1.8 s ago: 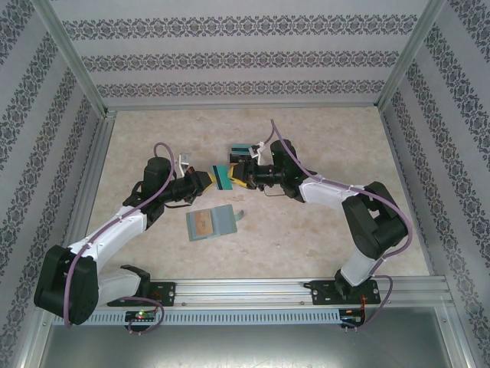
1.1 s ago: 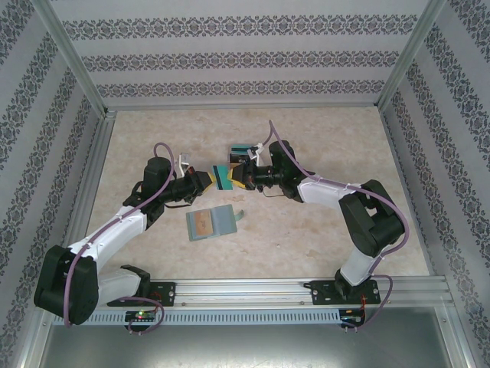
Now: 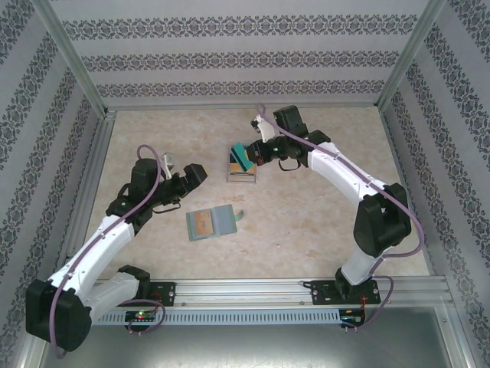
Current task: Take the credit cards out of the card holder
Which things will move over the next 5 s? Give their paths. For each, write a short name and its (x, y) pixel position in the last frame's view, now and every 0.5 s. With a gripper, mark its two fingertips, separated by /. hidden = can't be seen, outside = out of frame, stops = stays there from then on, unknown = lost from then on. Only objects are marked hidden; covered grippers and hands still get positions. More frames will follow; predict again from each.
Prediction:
robot's left gripper: (191, 186)/(207, 173) (183, 189)/(202, 178) (180, 192)/(200, 181) (180, 193)/(199, 181) (180, 192)/(200, 181) (179, 192)/(199, 180) (181, 195)/(200, 183) (185, 219)/(196, 212) (193, 222)/(202, 215) stops
robot's right gripper: (247, 154)/(247, 154) (252, 154)/(252, 153) (245, 143)/(245, 143) (243, 144)/(243, 144) (243, 149)/(243, 148) (245, 149)/(246, 141) (243, 143)/(248, 136) (234, 193)/(238, 190) (231, 220)/(236, 218) stops

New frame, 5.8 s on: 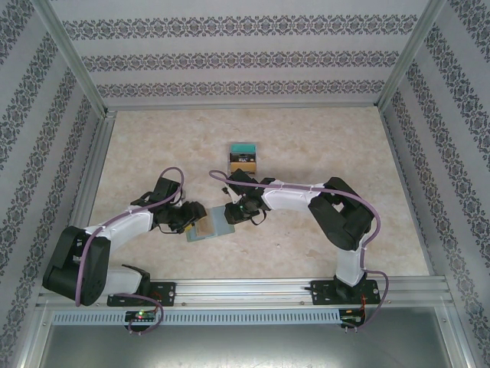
robot's left gripper: (194, 224)/(205, 216) (199, 221)/(216, 208) (200, 219)/(217, 207) (207, 223)/(224, 212) (192, 220)/(212, 209) (192, 224)/(212, 213) (196, 223)/(215, 213) (192, 224)/(212, 214) (197, 223)/(215, 213) (199, 222)/(219, 211) (201, 220)/(219, 209)

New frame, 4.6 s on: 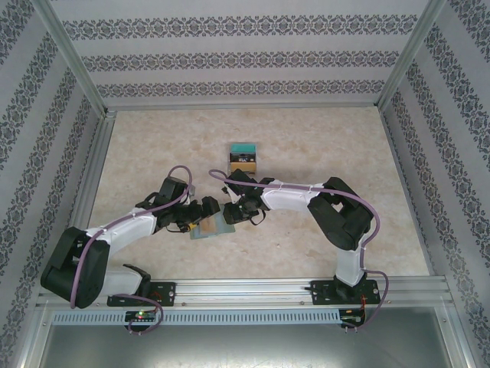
robot's left gripper: (200, 222)/(219, 211) (202, 219)/(220, 208) (206, 218)/(223, 207) (209, 216)/(224, 205) (208, 214)/(223, 202) (197, 210)/(213, 197) (172, 237)/(189, 221) (172, 236)/(188, 221) (185, 225)/(194, 215) (190, 222)/(197, 214) (189, 222)/(196, 214)
robot's right gripper: (228, 221)/(233, 219) (228, 221)/(233, 219) (228, 221)/(233, 219) (228, 221)/(233, 219) (225, 219)/(231, 218) (222, 218)/(228, 219) (205, 212)/(210, 212) (204, 217)/(209, 217) (210, 220)/(212, 220) stops

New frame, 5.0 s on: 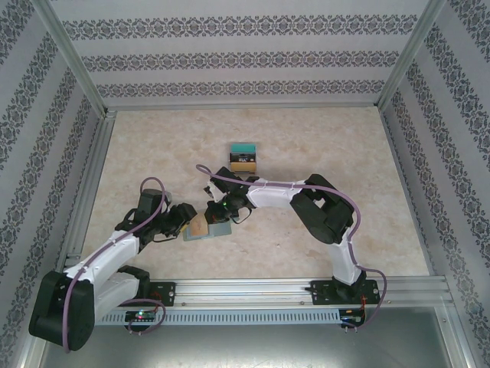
green card holder wallet: (207, 224) (207, 224) (207, 224) (207, 224) (207, 224) (207, 223) (207, 223) (208, 223) (210, 222) (217, 222) (217, 222)
robot's left gripper: (189, 221)/(196, 213) (188, 221)/(196, 213) (189, 222)/(196, 214) (190, 225)/(198, 217) (189, 227)/(196, 219) (190, 226)/(197, 219) (191, 224)/(199, 217) (192, 224)/(200, 218) (201, 218)/(208, 213) (216, 212)/(223, 208) (211, 209)/(216, 206)
robot's right gripper: (208, 222)/(209, 222) (206, 222)/(207, 222) (207, 224)/(207, 223) (207, 223)/(207, 223) (207, 224)/(207, 223) (207, 224)/(208, 224) (207, 223)/(208, 223) (207, 224)/(208, 223) (208, 221)/(214, 221) (230, 217)/(236, 217) (236, 212)/(239, 212)

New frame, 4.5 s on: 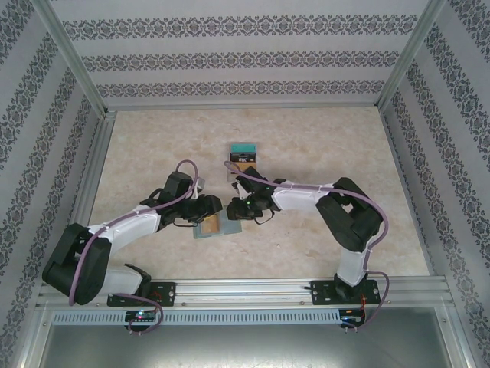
orange credit card: hidden hidden hidden (226, 221) (224, 221) (222, 221) (219, 220) (212, 220) (206, 218) (208, 211) (213, 204)
robot's left gripper: (216, 212)/(223, 208) (212, 209)/(216, 206) (209, 214)/(213, 211) (210, 216)/(214, 213) (212, 217)/(216, 214) (213, 219)/(216, 217) (213, 218)/(213, 218) (204, 217)/(204, 217) (197, 216)/(197, 215) (205, 202)/(205, 202) (211, 191)/(212, 191)
robot's right gripper: (230, 217)/(235, 217) (236, 212)/(239, 212) (232, 216)/(233, 216) (232, 218)/(233, 218) (232, 219)/(233, 219) (227, 220)/(228, 220) (228, 220)/(229, 220) (229, 219)/(230, 219) (231, 218)/(235, 218) (225, 199)/(231, 200) (225, 187)/(230, 190)

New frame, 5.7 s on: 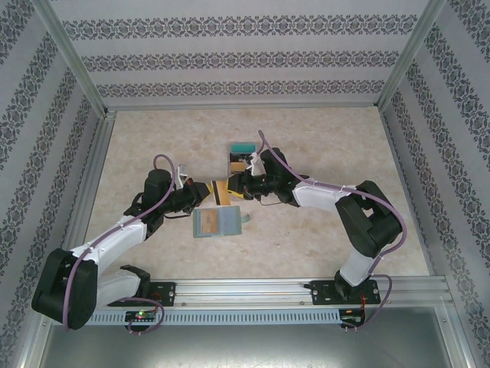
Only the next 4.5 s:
orange credit card: (220, 192) (226, 184) (231, 175) (239, 165) (245, 160) (241, 163) (241, 167) stops
robot's left gripper: (212, 190)/(213, 190) (212, 188)/(213, 188) (207, 193)/(215, 183) (192, 190)/(206, 177) (186, 197)/(203, 185) (183, 198)/(200, 187) (183, 200)/(200, 188) (183, 202)/(200, 190) (185, 209)/(201, 197) (192, 215)/(202, 207)
robot's right gripper: (225, 188)/(229, 191) (224, 188)/(226, 190) (226, 184)/(226, 184) (243, 158)/(244, 158) (248, 148)/(249, 147) (240, 162)/(240, 161) (242, 168)/(242, 167) (243, 165)/(244, 159) (240, 157)/(243, 152) (240, 202)/(243, 201)

